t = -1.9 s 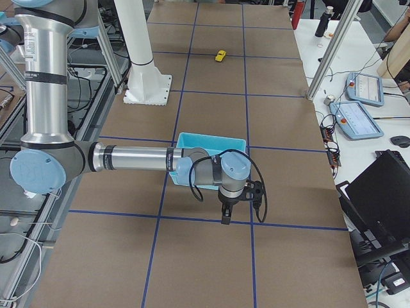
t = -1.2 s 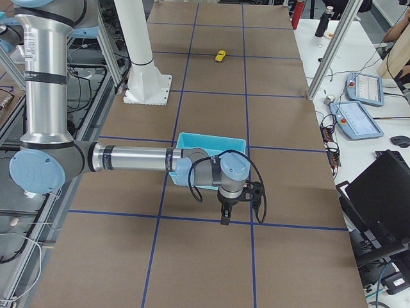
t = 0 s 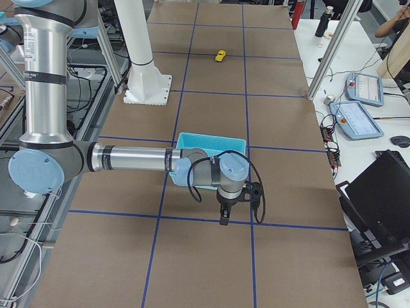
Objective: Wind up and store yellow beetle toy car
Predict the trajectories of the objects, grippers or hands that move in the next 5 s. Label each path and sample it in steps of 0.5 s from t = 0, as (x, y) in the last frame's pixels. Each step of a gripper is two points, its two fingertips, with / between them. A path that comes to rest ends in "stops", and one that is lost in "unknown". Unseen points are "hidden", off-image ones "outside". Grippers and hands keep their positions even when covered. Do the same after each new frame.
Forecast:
robot's left gripper: outside outside outside (227, 4)/(222, 8) (224, 26)/(215, 29) (221, 40)/(209, 42) (223, 47)/(211, 46) (225, 51)/(214, 49) (229, 56)/(218, 54) stops

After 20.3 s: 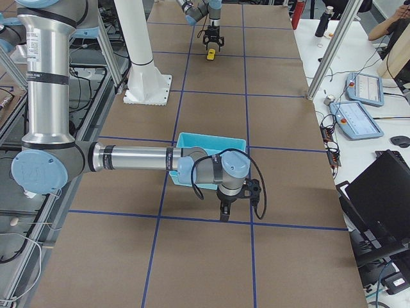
yellow beetle toy car: (211, 55) (206, 73) (204, 84) (202, 91) stops
robot's left gripper: (219, 52)/(208, 51) (223, 48)/(211, 47) (231, 37)/(220, 37) (239, 16)/(231, 21) (237, 0)/(233, 5) outside outside stops
robot's right gripper: (224, 197)/(222, 218) (224, 197)/(222, 218) (226, 196)/(224, 217) (230, 188)/(230, 209) (245, 165)/(251, 183) (246, 123)/(258, 136) (231, 92)/(245, 101) (214, 82)/(228, 88) (196, 78)/(210, 82) (192, 80)/(206, 83) (196, 84)/(209, 87)

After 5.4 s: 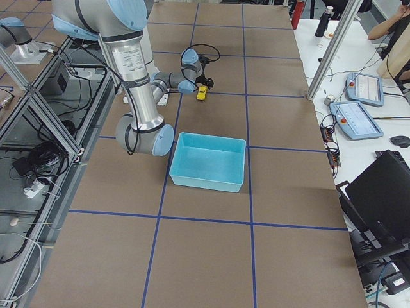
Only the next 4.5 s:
yellow beetle toy car: (202, 93) (202, 93) (202, 93) (201, 92) (201, 92) (206, 90) (216, 86) (217, 94) (211, 112) (206, 129)
robot's right gripper: (197, 85)/(210, 88) (199, 87)/(212, 90) (200, 88)/(213, 90) (199, 89)/(212, 92) (200, 87)/(209, 89) (201, 82)/(207, 83) (213, 77)/(219, 79) (221, 83)/(227, 85) (212, 97)/(218, 99) (205, 121)/(212, 124)

